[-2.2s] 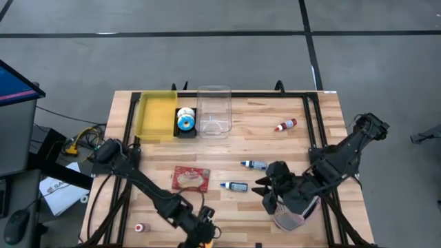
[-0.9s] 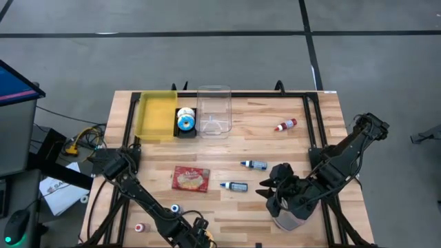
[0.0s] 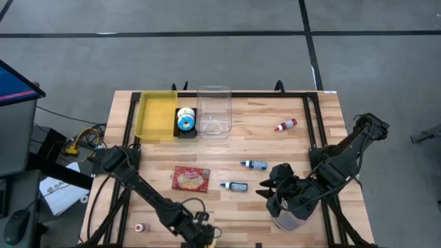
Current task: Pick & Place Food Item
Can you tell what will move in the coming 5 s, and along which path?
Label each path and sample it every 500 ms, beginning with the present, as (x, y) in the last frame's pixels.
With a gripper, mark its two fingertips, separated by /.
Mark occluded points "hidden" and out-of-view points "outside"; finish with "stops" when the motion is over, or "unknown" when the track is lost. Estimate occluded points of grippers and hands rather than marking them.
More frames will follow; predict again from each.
pale green frosted donut: (208, 243) (233, 212) (232, 199) (231, 185) (231, 185) (231, 185) (233, 186) (234, 182) (224, 151) (221, 139) (223, 129)
robot's left gripper: (206, 243)/(204, 247) (229, 214)/(229, 216) (230, 199)/(229, 201) (228, 184)/(226, 185) (229, 183)/(226, 184) (230, 182)/(228, 183) (231, 181)/(229, 182) (225, 142)/(219, 152) (209, 140)/(209, 154) (197, 117)/(202, 130) (204, 118)/(210, 131)
robot's right gripper: (257, 192)/(260, 185) (254, 185)/(258, 179) (257, 189)/(257, 178) (246, 182)/(245, 165) (240, 191)/(236, 175) (237, 194)/(233, 177) (236, 189)/(235, 182) (235, 183)/(235, 179) (226, 153)/(226, 150) (224, 143)/(223, 141) (228, 126)/(229, 123)

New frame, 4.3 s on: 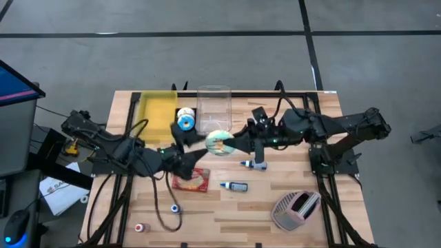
pale green frosted donut: (220, 143) (223, 133) (225, 123) (225, 118) (224, 117) (223, 116) (218, 117) (197, 121) (177, 126) (176, 125) (181, 123)
robot's left gripper: (208, 134)/(210, 146) (200, 123)/(204, 136) (212, 113)/(221, 127) (213, 106)/(222, 120) (214, 106)/(222, 117) (216, 108)/(220, 114) (212, 104)/(216, 109) (188, 96)/(193, 100) (169, 112)/(172, 116) (174, 126)/(176, 130) (178, 115)/(180, 119)
robot's right gripper: (223, 142)/(223, 140) (226, 135)/(227, 132) (227, 121)/(228, 119) (226, 122)/(228, 120) (225, 123)/(226, 121) (224, 123)/(225, 120) (224, 124)/(226, 119) (227, 130)/(231, 122) (237, 136)/(241, 129) (241, 141)/(245, 136) (238, 143)/(242, 138)

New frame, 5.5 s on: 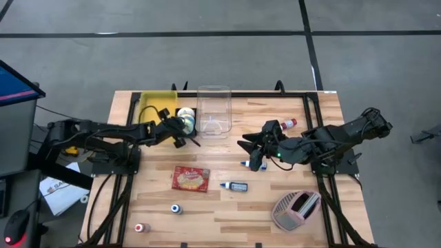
red food box: (191, 178) (191, 178) (191, 178) (191, 178) (191, 178) (191, 178) (191, 178) (192, 178) (192, 175) (190, 166) (188, 157)
robot's left gripper: (182, 120)/(184, 124) (181, 119)/(186, 126) (178, 116)/(183, 124) (177, 116)/(182, 124) (179, 162)/(179, 168) (165, 175)/(170, 177) (167, 179)/(173, 180) (173, 179)/(177, 180) (176, 179)/(176, 179) (186, 172)/(186, 172) (185, 154)/(185, 154)
robot's right gripper: (238, 142)/(242, 137) (238, 142)/(243, 136) (238, 142)/(243, 137) (240, 142)/(244, 136) (244, 154)/(248, 148) (246, 157)/(250, 151) stops

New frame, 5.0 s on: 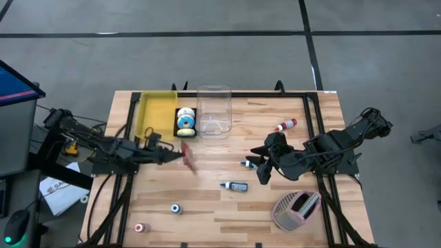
red food box: (188, 157) (152, 103) (149, 104) (146, 107) (150, 110) (154, 111) (158, 112) stops
robot's left gripper: (185, 154)/(185, 154) (155, 100)/(155, 100) (139, 91)/(139, 91) (146, 101)/(146, 101) (152, 103)/(152, 103) (152, 102)/(152, 100) (151, 101)/(152, 95) (164, 90)/(164, 90) (189, 132)/(186, 137) (166, 178)/(162, 185) (132, 198)/(128, 209)
robot's right gripper: (247, 157)/(251, 151) (246, 153)/(251, 147) (246, 149)/(250, 143) (246, 149)/(250, 143) (246, 149)/(250, 144) (246, 149)/(250, 144) (246, 147)/(251, 142) (246, 147)/(251, 142) (246, 148)/(250, 142) stops

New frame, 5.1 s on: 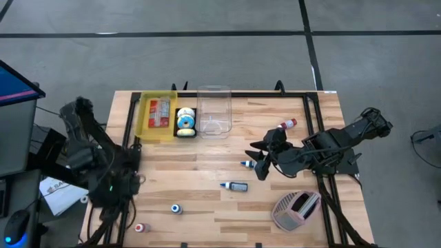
small red bottle: (142, 227) (142, 227) hidden hidden hidden hidden hidden hidden (190, 111) hidden hidden
robot's left gripper: (131, 201)/(127, 213) (134, 228)/(129, 242) (140, 220)/(138, 234) (140, 220)/(139, 233) (140, 222)/(139, 235) (140, 225)/(139, 233) (141, 211)/(142, 217) (161, 145)/(163, 150) (198, 100)/(200, 104) (213, 90)/(214, 94) (204, 95)/(205, 99)
robot's right gripper: (246, 152)/(250, 145) (246, 152)/(250, 146) (247, 153)/(251, 147) (248, 155)/(252, 149) (248, 156)/(252, 149) (248, 156)/(252, 149) (248, 155)/(252, 149) (248, 148)/(252, 142) (246, 137)/(251, 133) (244, 135)/(250, 131) (244, 131)/(250, 126)

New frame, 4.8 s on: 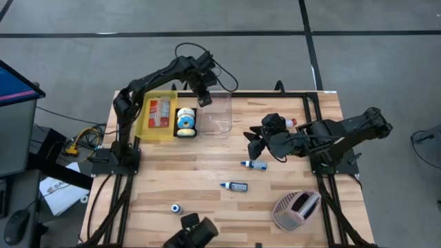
robot's left gripper: (206, 95)/(207, 98) (202, 99)/(204, 103) (201, 102)/(202, 107) (203, 88)/(206, 97) (190, 123)/(186, 133) (167, 181)/(160, 194) (176, 203)/(170, 216) (180, 205)/(174, 217) (179, 206)/(174, 216) (180, 206)/(177, 212) (190, 179)/(189, 185)

